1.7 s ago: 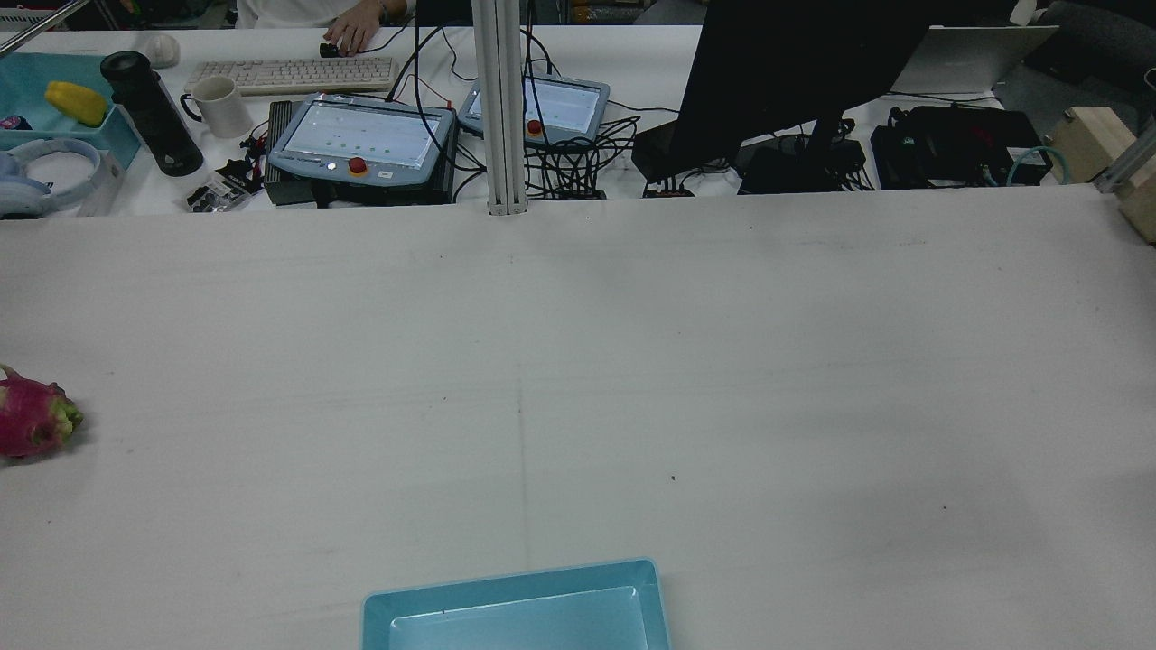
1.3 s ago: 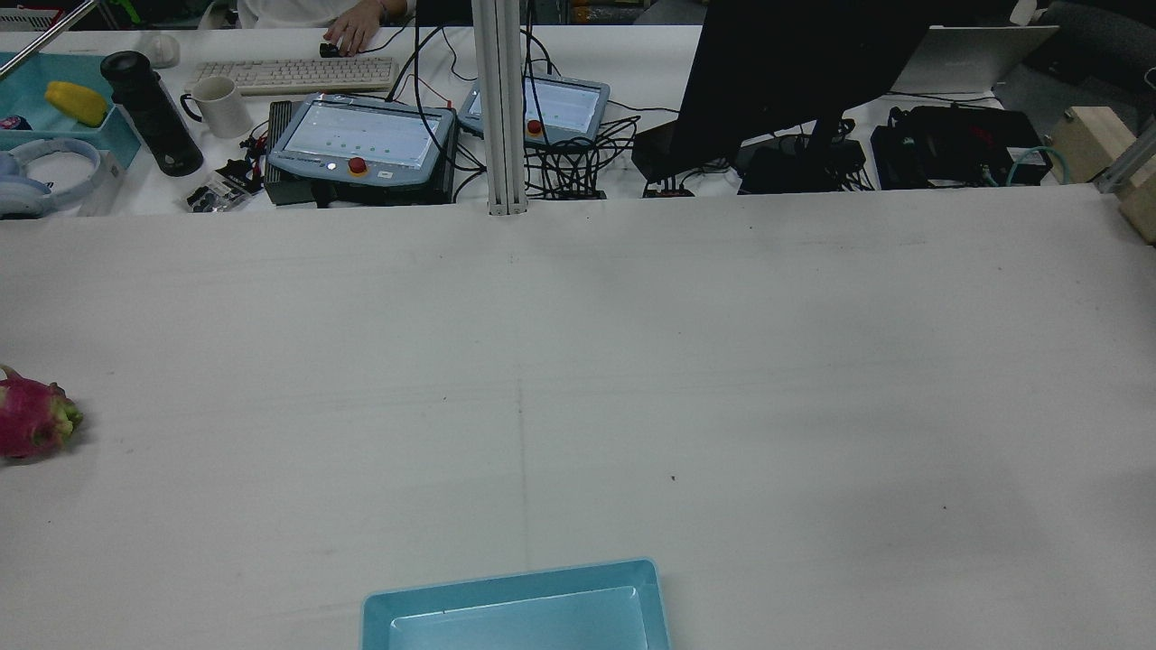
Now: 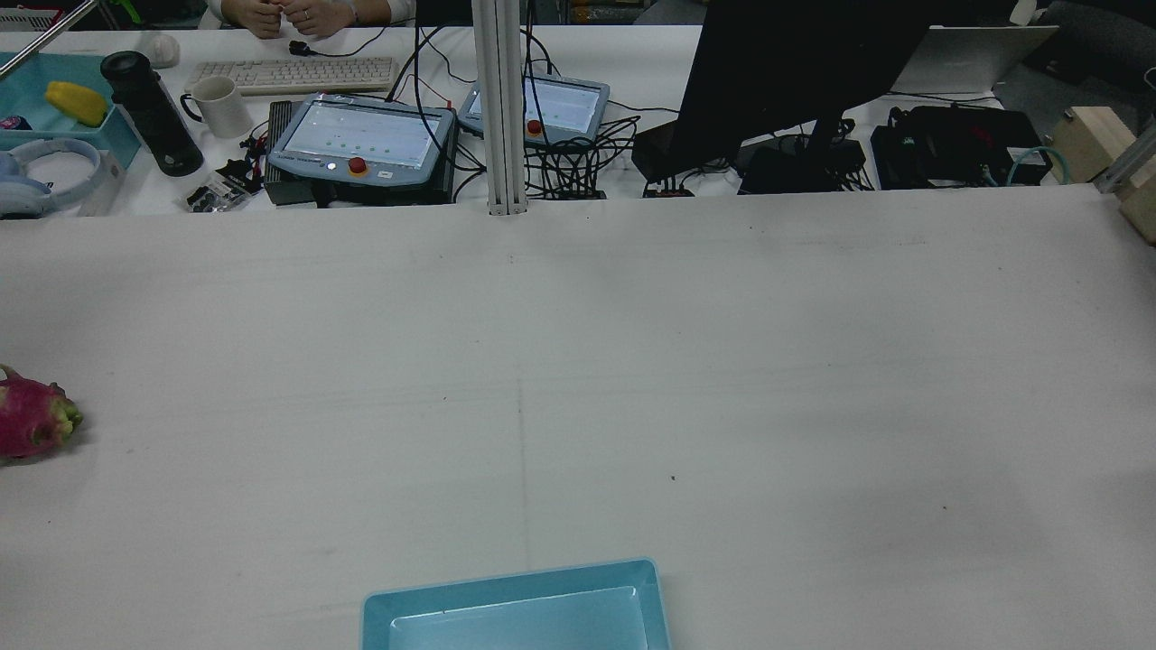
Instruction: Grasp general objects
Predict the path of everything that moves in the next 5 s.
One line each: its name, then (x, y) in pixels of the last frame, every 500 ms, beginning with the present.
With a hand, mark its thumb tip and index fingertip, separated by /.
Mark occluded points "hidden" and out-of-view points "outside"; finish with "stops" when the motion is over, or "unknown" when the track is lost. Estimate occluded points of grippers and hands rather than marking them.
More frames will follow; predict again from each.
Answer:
white five-fingered robot hand: outside outside outside outside outside (0, 442)/(32, 334) (0, 439)/(32, 329) (0, 450)/(63, 341) (0, 462)/(94, 354) (0, 465)/(93, 352) (2, 464)/(82, 354)

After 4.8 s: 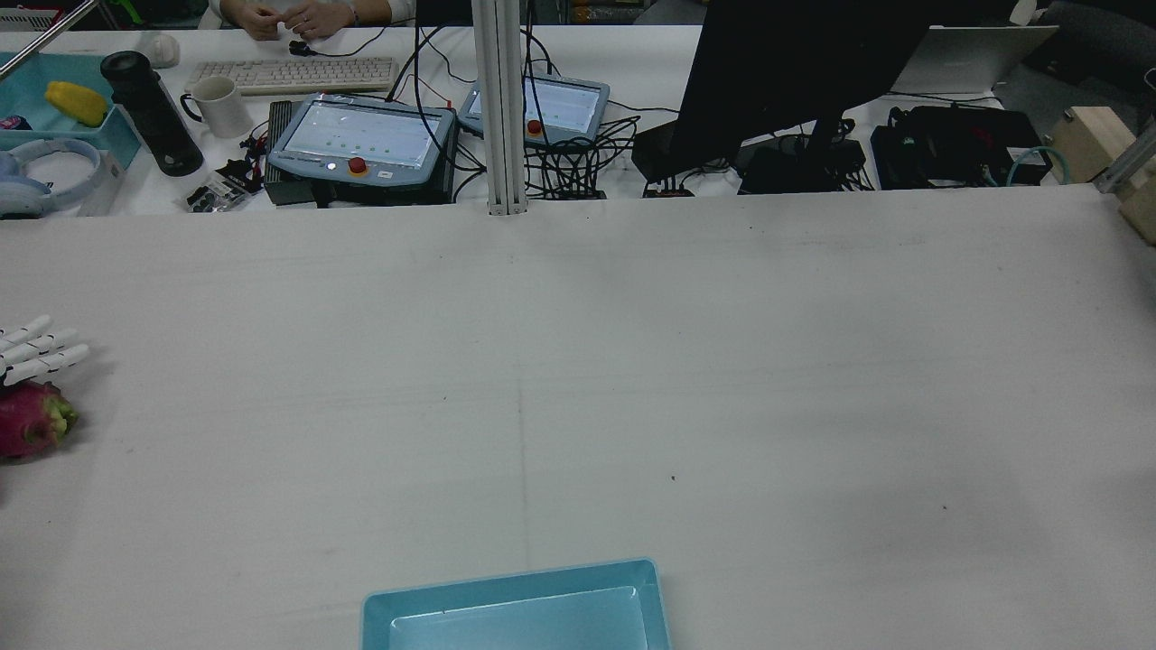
pink dragon fruit: (23, 417) (22, 415) (22, 412) (43, 385) (65, 367) (70, 401) (74, 430) hidden hidden hidden (574, 648)
white five-fingered robot hand: (0, 466)/(89, 350) (6, 461)/(70, 364) (18, 453)/(54, 376) (51, 426)/(76, 348) (78, 411)/(106, 326) (74, 449)/(125, 358) (92, 491)/(163, 401) (217, 552)/(292, 496) (341, 612)/(420, 591) (452, 648)/(533, 648) (538, 648)/(619, 648)
human hand on the left: (276, 13)/(280, 20) (276, 12)/(282, 19) (276, 12)/(282, 19) (277, 12)/(282, 19) (279, 13)/(283, 22) (284, 23)/(281, 37) (287, 31)/(280, 49) stops
human hand on the right: (289, 11)/(282, 20) (293, 11)/(286, 20) (293, 11)/(286, 19) (294, 11)/(287, 19) (296, 14)/(290, 24) (295, 24)/(296, 38) (295, 33)/(300, 51) stops

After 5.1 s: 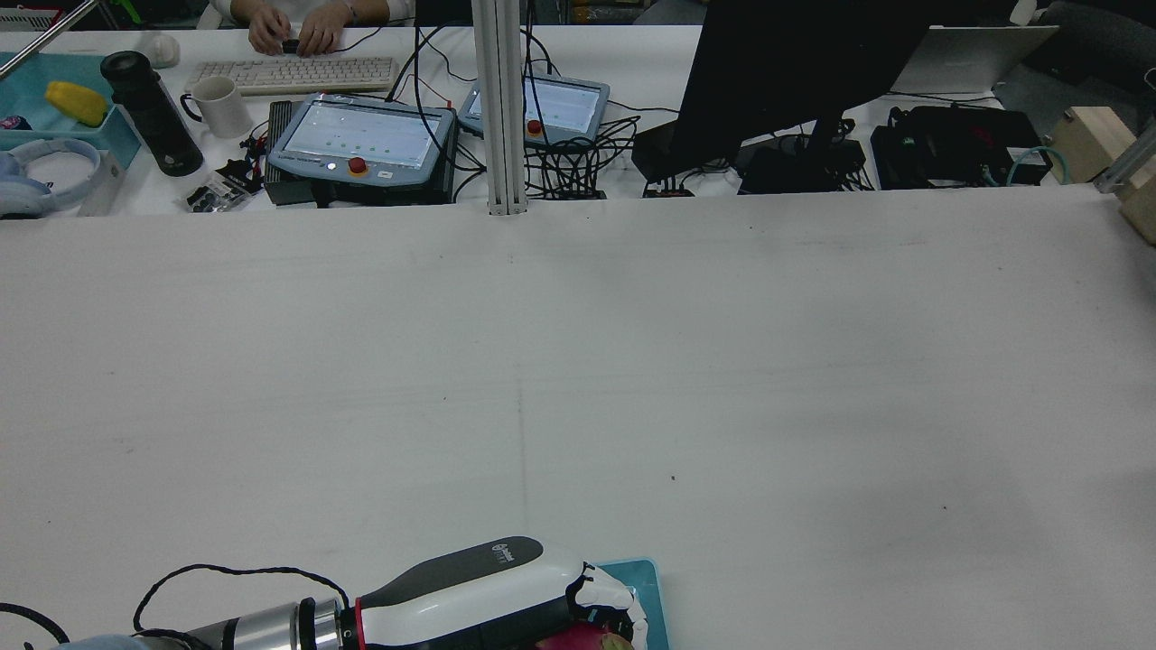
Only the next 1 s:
pink dragon fruit: (574, 648) (592, 639) (544, 644)
white five-fingered robot hand: (560, 648)/(641, 648) (569, 648)/(658, 638) (585, 648)/(685, 580)

